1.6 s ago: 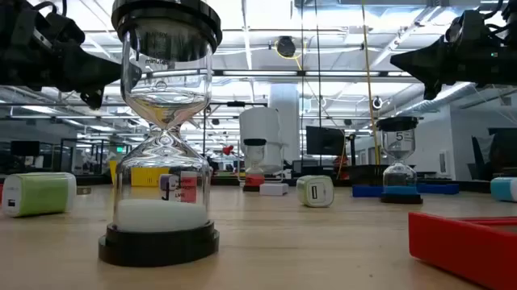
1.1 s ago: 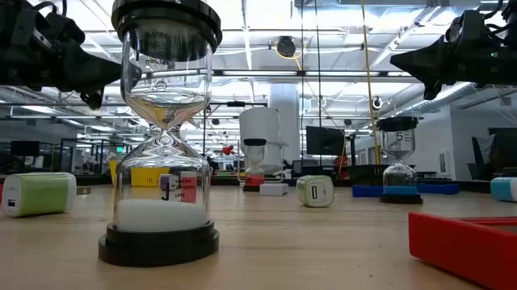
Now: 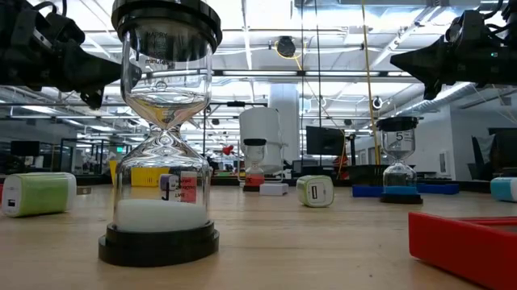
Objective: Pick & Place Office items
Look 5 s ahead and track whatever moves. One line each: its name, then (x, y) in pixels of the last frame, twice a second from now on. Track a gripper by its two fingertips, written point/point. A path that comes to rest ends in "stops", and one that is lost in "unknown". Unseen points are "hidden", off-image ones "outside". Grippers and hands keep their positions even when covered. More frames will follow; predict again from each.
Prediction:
robot's left gripper: (127, 71)/(126, 70) (127, 71)/(126, 70) (127, 71)/(126, 70) (127, 71)/(126, 70) (127, 71)/(126, 70) (128, 58)/(127, 57) (127, 73)/(126, 71) (135, 86)/(135, 86) (137, 83)/(136, 82) (138, 75)/(138, 75) (141, 86)/(141, 85)
robot's right gripper: (390, 74)/(390, 74) (390, 74)/(390, 74) (390, 74)/(390, 74) (392, 58)/(392, 58) (399, 37)/(399, 37) (392, 40)/(392, 40) (369, 48)/(369, 48) (373, 94)/(373, 94) (439, 122)/(439, 122) (464, 116)/(466, 116) (482, 132)/(496, 132)

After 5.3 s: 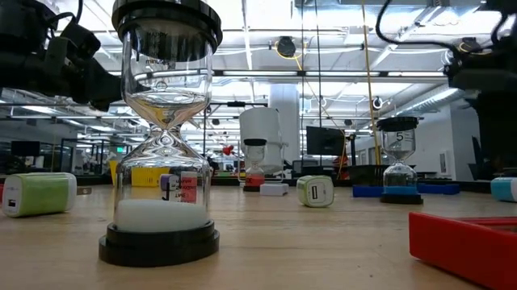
blue and white USB charger: (506, 189) (506, 189) (501, 184) (416, 141) (303, 87) (277, 90) (251, 92) (238, 96) (235, 99) (230, 104) hidden
robot's left gripper: (143, 92)/(143, 92) (146, 103)/(145, 101) (148, 111)/(146, 108) (158, 104)/(157, 102) (169, 103)/(167, 97) (209, 106)/(211, 84) (229, 114)/(236, 90) (232, 108)/(239, 80) (242, 109)/(248, 87) (243, 105)/(246, 93) (212, 104)/(218, 98)
robot's right gripper: (493, 157)/(515, 156) outside outside (435, 127)/(442, 124) (279, 91)/(284, 88) (255, 118)/(260, 108) (245, 105)/(249, 93) (243, 103)/(247, 90) (240, 99)/(243, 86) (238, 103)/(243, 87) (267, 85)/(277, 62)

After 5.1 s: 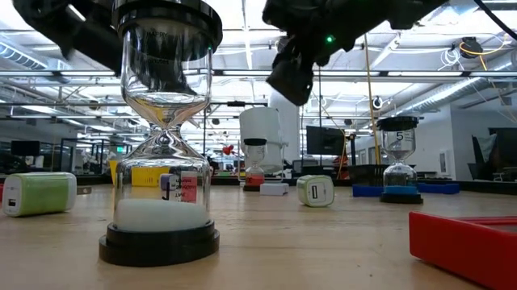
robot's left gripper: (198, 103)/(204, 100) (150, 119)/(159, 119) (143, 151)/(152, 150) (146, 162)/(155, 161) (149, 164)/(159, 164) (147, 163)/(160, 164) (167, 141)/(168, 141) (176, 121)/(176, 121) (165, 122)/(164, 122) stops
robot's right gripper: (273, 80)/(282, 63) (302, 68)/(303, 67) (301, 64)/(301, 64) (299, 64)/(299, 64) (299, 64)/(299, 64) (304, 66)/(304, 66) (333, 69)/(333, 69) (368, 116)/(368, 116) (392, 114)/(392, 114) (414, 70)/(414, 71) outside

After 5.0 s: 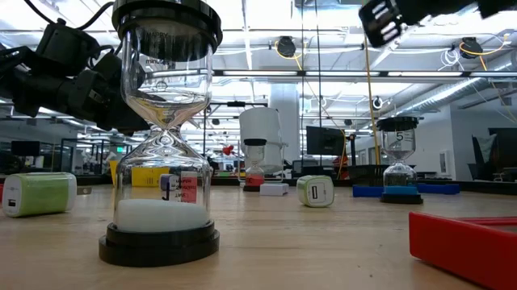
hourglass with blue sand: (399, 160) (399, 160) (399, 160) (399, 160) (399, 160) (399, 160) (400, 160) (426, 137) hidden hidden hidden
robot's right gripper: outside (347, 59)/(348, 64) (362, 80)/(370, 89) (373, 89)/(387, 103) (384, 128)/(393, 132) (387, 131)/(394, 134) (394, 141)/(400, 143) (427, 102)/(429, 115) outside outside outside

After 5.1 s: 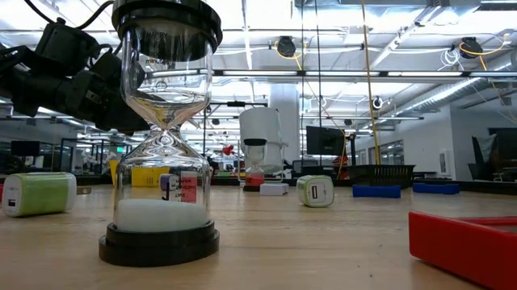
robot's right gripper: outside outside outside outside outside outside outside (405, 85)/(400, 88) (279, 85)/(279, 85) (296, 96)/(296, 96) (287, 100)/(287, 100)

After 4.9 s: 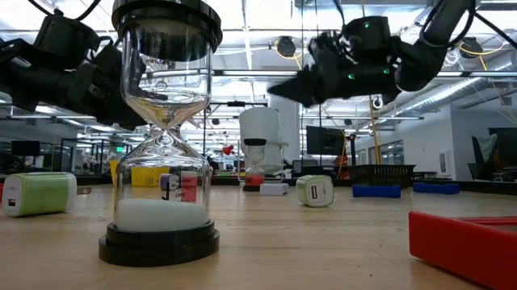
red and white block: (1, 193) (1, 193) (1, 193) (1, 193) (1, 193) (1, 193) hidden hidden hidden hidden (246, 136)
robot's left gripper: (166, 119)/(165, 119) (164, 128)/(164, 128) (151, 139)/(150, 138) (103, 139)/(89, 134) (12, 159)/(10, 143) outside outside outside (162, 119)/(156, 118) (215, 127)/(217, 131) (237, 141)/(240, 148)
robot's right gripper: (272, 93)/(272, 93) (351, 91)/(351, 91) (367, 81)/(367, 81) (366, 85)/(366, 85) (366, 85)/(366, 85) (366, 85)/(366, 85) (366, 85)/(366, 85) (366, 84)/(366, 84) (361, 90)/(361, 90) (320, 102)/(321, 103) (295, 109)/(300, 119)

